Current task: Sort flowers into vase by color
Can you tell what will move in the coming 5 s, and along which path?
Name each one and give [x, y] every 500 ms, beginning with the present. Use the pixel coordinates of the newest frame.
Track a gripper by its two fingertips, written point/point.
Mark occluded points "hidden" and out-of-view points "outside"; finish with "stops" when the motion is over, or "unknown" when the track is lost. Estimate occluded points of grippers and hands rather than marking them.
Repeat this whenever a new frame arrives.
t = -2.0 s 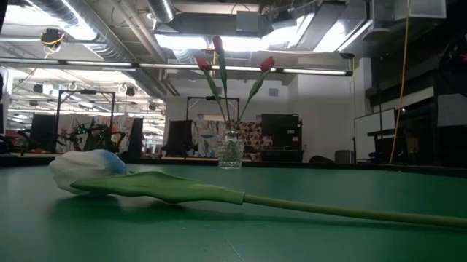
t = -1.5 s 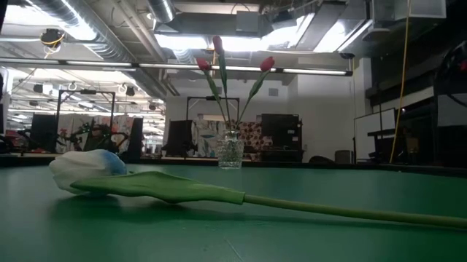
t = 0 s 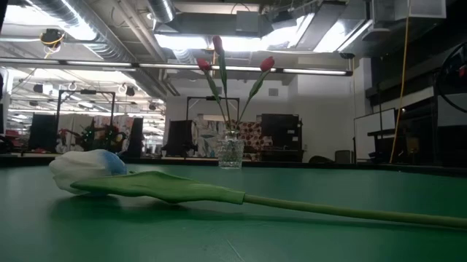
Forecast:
robot's left gripper: [224, 1]/outside [224, 1]/outside [224, 1]/outside [224, 1]/outside outside outside outside outside outside outside outside
robot's right gripper: outside outside outside outside [450, 27]/[425, 76] outside/[397, 32] outside outside outside outside outside/[226, 33]

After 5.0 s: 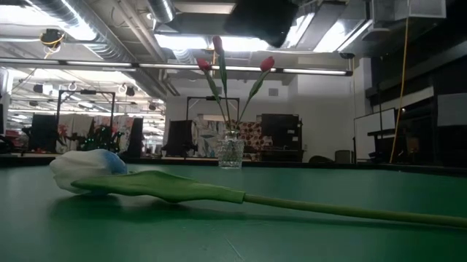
robot's right gripper: outside/[226, 33] [235, 95]/[230, 133] [210, 136]/[219, 154] [242, 209]/[244, 207] [240, 225]/[242, 219] [256, 235]/[256, 234] [245, 159]/[245, 159] [275, 62]/[275, 62] outside outside outside

